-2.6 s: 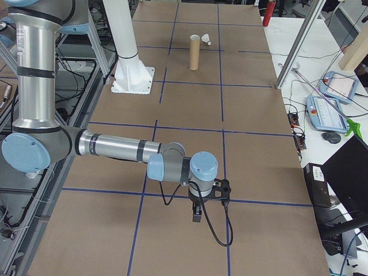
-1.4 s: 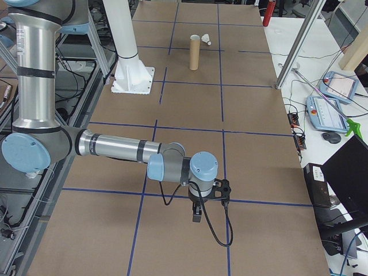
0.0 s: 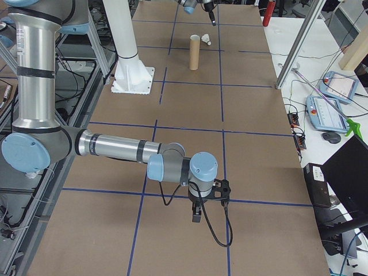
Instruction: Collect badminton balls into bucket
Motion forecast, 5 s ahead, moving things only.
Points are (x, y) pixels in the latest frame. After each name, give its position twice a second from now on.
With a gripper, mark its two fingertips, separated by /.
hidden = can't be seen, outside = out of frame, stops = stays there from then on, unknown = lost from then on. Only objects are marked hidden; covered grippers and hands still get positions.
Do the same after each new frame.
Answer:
white shuttlecock: (206, 39) (206, 39) (206, 39) (206, 39) (205, 39) (202, 37) (200, 34) (199, 25) (200, 14) (199, 17) (197, 19)
right gripper: (214, 25)/(215, 24) (210, 30)/(213, 29) (205, 35)/(210, 34) (205, 36)/(209, 36) (206, 37)/(208, 36) (203, 35)/(205, 34) (201, 32)/(202, 31) (200, 24)/(201, 23) (202, 14)/(203, 12) (200, 17)/(201, 15) (199, 20)/(200, 18)

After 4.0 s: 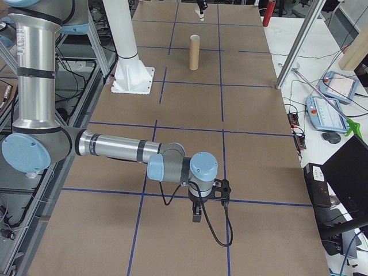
white shuttlecock: (200, 14) (199, 17) (197, 19) (196, 23) (195, 27) hidden hidden hidden hidden hidden hidden
right gripper: (202, 14)/(203, 12) (200, 17)/(201, 15) (199, 20)/(200, 18) (198, 24)/(199, 22) (197, 29)/(199, 27) (197, 32)/(200, 29) (198, 32)/(201, 29) (202, 28)/(204, 25) (209, 19)/(211, 17) (216, 11)/(217, 9) outside

